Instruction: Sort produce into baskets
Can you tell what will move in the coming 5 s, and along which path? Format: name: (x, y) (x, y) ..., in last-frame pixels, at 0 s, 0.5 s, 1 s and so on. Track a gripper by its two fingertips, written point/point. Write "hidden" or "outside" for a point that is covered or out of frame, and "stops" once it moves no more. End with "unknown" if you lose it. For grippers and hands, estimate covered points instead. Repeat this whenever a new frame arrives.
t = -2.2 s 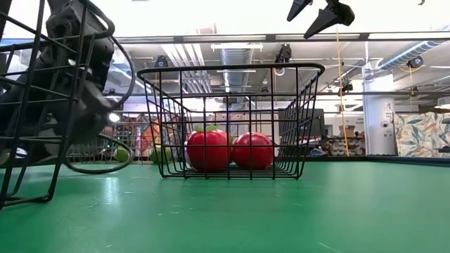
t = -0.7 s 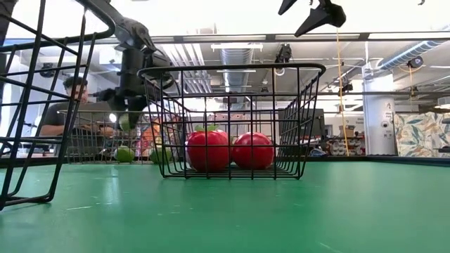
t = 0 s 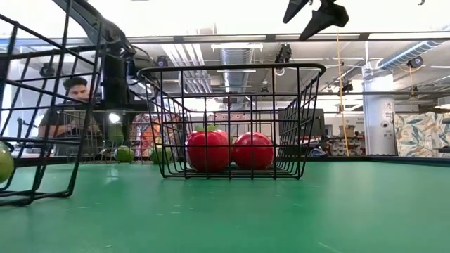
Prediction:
green lime: (117, 134) (127, 137) (130, 142) (152, 155) stops
black wire basket: (44, 109) (63, 109) stops
green cucumber: (4, 163) (28, 162) stops
robot's left gripper: (109, 139)/(124, 139) (119, 140)/(134, 141) (118, 132)/(139, 132) (149, 56)/(158, 42) (147, 5)/outside (118, 49)/(110, 24) (131, 32)/(117, 10) (126, 57)/(112, 40) (119, 60)/(104, 45) (118, 66)/(99, 53) (116, 67)/(94, 55)
robot's right gripper: (287, 21)/(300, 39) (277, 30)/(290, 48) (276, 28)/(289, 46) outside/(262, 1) outside outside/(288, 7) outside/(295, 18) (329, 17)/(326, 46) (353, 22)/(341, 40) (375, 40)/(351, 59) (383, 46)/(354, 63)

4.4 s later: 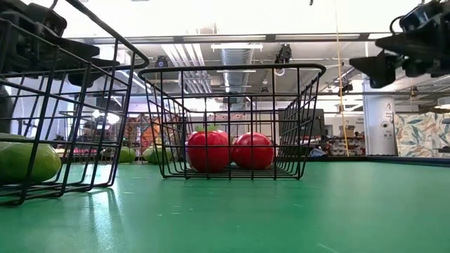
robot's right gripper: (374, 41)/(351, 59) (384, 44)/(355, 60) (383, 47)/(354, 67) stops

